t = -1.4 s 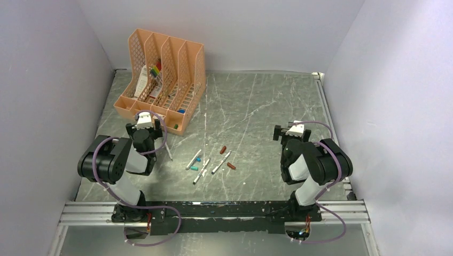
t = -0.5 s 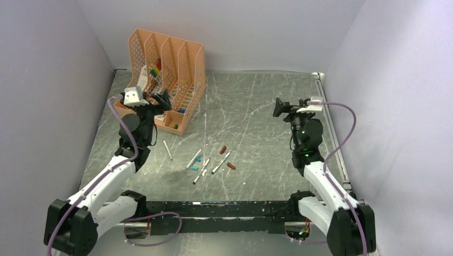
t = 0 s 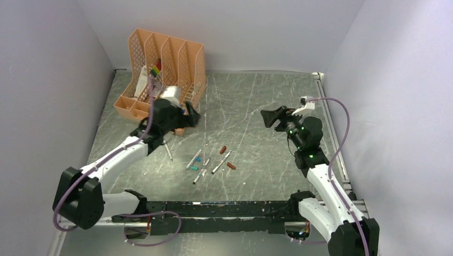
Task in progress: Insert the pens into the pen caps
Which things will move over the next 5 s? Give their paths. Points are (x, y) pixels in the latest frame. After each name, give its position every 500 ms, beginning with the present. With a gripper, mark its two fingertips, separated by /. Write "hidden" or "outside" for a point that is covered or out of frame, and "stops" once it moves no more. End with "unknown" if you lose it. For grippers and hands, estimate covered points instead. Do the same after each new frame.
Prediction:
white pen with brown tip: (221, 163) hidden hidden (222, 163) (225, 155) hidden hidden hidden hidden (222, 127) (218, 127)
robot's left gripper: (183, 116)/(199, 116) (204, 141)/(209, 144) (219, 157)/(228, 167) (221, 165)/(222, 167) (222, 159)/(222, 159) (232, 143)/(232, 143) (236, 141)/(236, 141) (238, 140)/(240, 141) (240, 143)/(241, 145) (238, 139)/(239, 140) (218, 132)/(219, 133)
robot's right gripper: (262, 110)/(275, 111) (243, 136)/(249, 136) (246, 143)/(257, 144) (252, 142)/(263, 144) (244, 140)/(257, 142) (235, 131)/(244, 133) (235, 130)/(241, 131) (242, 129)/(242, 130) (238, 130)/(239, 130) (241, 129)/(250, 131) (240, 152)/(250, 151)

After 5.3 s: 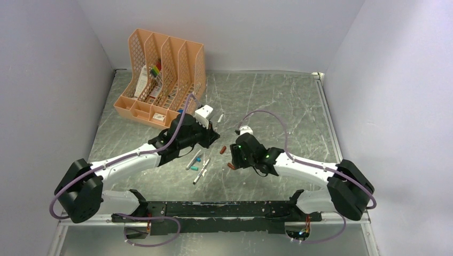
white pen with brown tip: (215, 128) (215, 128) (215, 129) (223, 134) (230, 136) (231, 135) (231, 133) (231, 132) (233, 129) (233, 132) (233, 133)
brown pen cap: (231, 166) hidden hidden (240, 118) (237, 112) (235, 108) (236, 111) (235, 112) (238, 112) (239, 116) (241, 120)
robot's left gripper: (218, 134)/(218, 134) (218, 134)/(218, 135) (217, 134)/(218, 134) (228, 143)/(229, 143) (238, 144)/(238, 144) (239, 143)/(239, 143) (238, 143)/(239, 143) (239, 141)/(239, 141) (241, 134)/(241, 134) (239, 131)/(239, 132) (241, 136)/(242, 137)
robot's right gripper: (233, 162)/(242, 158) (224, 167)/(234, 163) (231, 164)/(232, 163) (239, 128)/(240, 128) (236, 108)/(237, 108) (237, 105)/(237, 105) (237, 108)/(238, 108) (236, 110)/(236, 110) (238, 111)/(239, 111) (237, 113)/(244, 112) (238, 110)/(243, 110)

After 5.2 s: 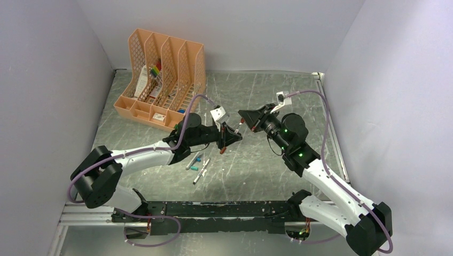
white pen with brown tip: (234, 134) (237, 132) (241, 133) (229, 127) hidden (219, 128) (219, 128) (219, 128) (219, 128) (219, 128) hidden
white pen with brown tip: (201, 171) (201, 171) (201, 171) (201, 171) (201, 171) (201, 171) (201, 171) (201, 171) (201, 171) (202, 171) (220, 157)
brown pen cap: (243, 120) (246, 118) (249, 122) (237, 115) hidden hidden (224, 118) stops
robot's left gripper: (242, 136)/(242, 137) (243, 133)/(244, 134) (246, 136)/(246, 137) (232, 132)/(232, 132) (221, 126)/(222, 127) (216, 130)/(222, 132) (207, 118)/(216, 121) (203, 153)/(211, 158) (202, 164)/(210, 169) (205, 169)/(205, 169) (223, 154)/(223, 154)
robot's right gripper: (241, 111)/(242, 111) (243, 110)/(244, 110) (247, 114)/(249, 114) (272, 118)/(280, 123) (267, 133)/(275, 138) (264, 136)/(273, 141) (239, 149)/(247, 149) (251, 134)/(261, 136) (255, 133)/(266, 136) (256, 133)/(266, 136) (242, 141)/(252, 144)

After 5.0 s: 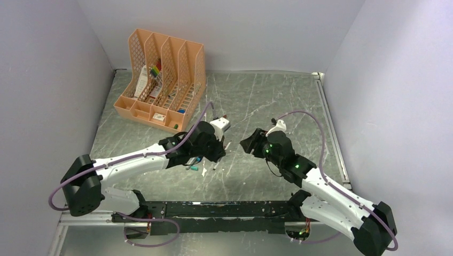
white pen with brown tip: (222, 156) (235, 155) (241, 146) hidden hidden (195, 124) (192, 127) (190, 129) (199, 131) (213, 136) (230, 145)
brown pen cap: hidden hidden (223, 150) (223, 150) (223, 150) (223, 150) hidden hidden hidden (234, 126) (238, 111)
robot's left gripper: (224, 153)/(224, 153) (238, 154)/(238, 154) (245, 144)/(245, 144) (244, 145)/(250, 150) (241, 143)/(242, 143) (201, 124)/(202, 124) (195, 129)/(196, 129) (194, 130)/(195, 130) (199, 131)/(200, 131) (225, 139)/(225, 140) (240, 149)/(240, 150)
robot's right gripper: (242, 141)/(251, 144) (236, 134)/(244, 136) (243, 135)/(244, 135) (242, 130)/(243, 130) (242, 130)/(252, 132) (232, 146)/(237, 147) (218, 148)/(228, 147) (218, 149)/(225, 149) (224, 149)/(225, 149) (237, 122)/(237, 122) (239, 109)/(240, 109)

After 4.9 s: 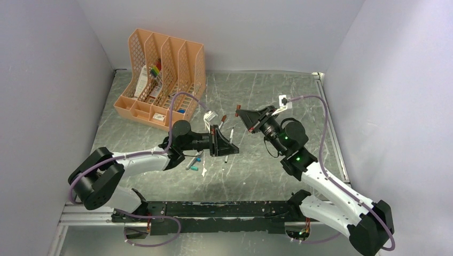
white pen with brown tip: (229, 145) (231, 142) (233, 141) (233, 140) (235, 135) (238, 128) (234, 125) (232, 129) (232, 130) hidden hidden
brown pen cap: (238, 110) (237, 113) (236, 115) (237, 117) (238, 117) (241, 113) (242, 113) (239, 118) (240, 119) (246, 117) (246, 119)
robot's left gripper: (239, 150)/(239, 150) (241, 146)/(242, 147) (242, 147)/(242, 147) (242, 145)/(242, 146) (245, 139)/(245, 140) (247, 131)/(247, 132) stops
robot's right gripper: (239, 109)/(239, 109) (238, 111)/(239, 111) (237, 114)/(238, 114) (237, 116)/(238, 116) (239, 117)/(239, 117) (237, 121)/(243, 119) (240, 114)/(249, 111) (240, 111)/(247, 110) (240, 111)/(241, 111) (244, 111)/(246, 111) (245, 114)/(247, 114)

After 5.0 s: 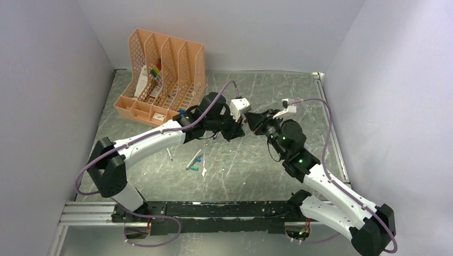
white pen with brown tip: hidden (231, 123) (228, 128) (228, 131) (229, 134) (229, 134) (229, 134) (229, 134) (229, 134) (229, 134) hidden
white pen with blue tip: (193, 159) (193, 159) (193, 159) (193, 159) (193, 159) (193, 159) (193, 159) (193, 159) (195, 159) (201, 156) (205, 145)
brown pen cap: (246, 120) (239, 112) hidden hidden (236, 126) (236, 126) (236, 126) (236, 126) (236, 126) (236, 126) hidden
teal pen cap: (194, 168) (194, 168) (194, 168) (194, 168) (194, 168) (194, 168) (194, 168) (194, 168) (197, 169) (205, 170) (205, 170)
robot's left gripper: (244, 132)/(244, 132) (236, 130)/(236, 130) (230, 131)/(231, 132) (226, 132)/(229, 134) (224, 130)/(230, 134) (196, 113)/(206, 115) (172, 123)/(182, 122) (174, 124)/(184, 123) (176, 124)/(185, 123) (179, 124)/(188, 123) (208, 126)/(212, 129)
robot's right gripper: (245, 114)/(247, 114) (259, 122)/(269, 125) (257, 130)/(268, 133) (256, 132)/(267, 135) (250, 135)/(261, 137) (221, 152)/(233, 151) (194, 148)/(205, 148) (193, 151)/(201, 151) (194, 151)/(197, 151) (198, 148)/(200, 149) (213, 118)/(214, 119)

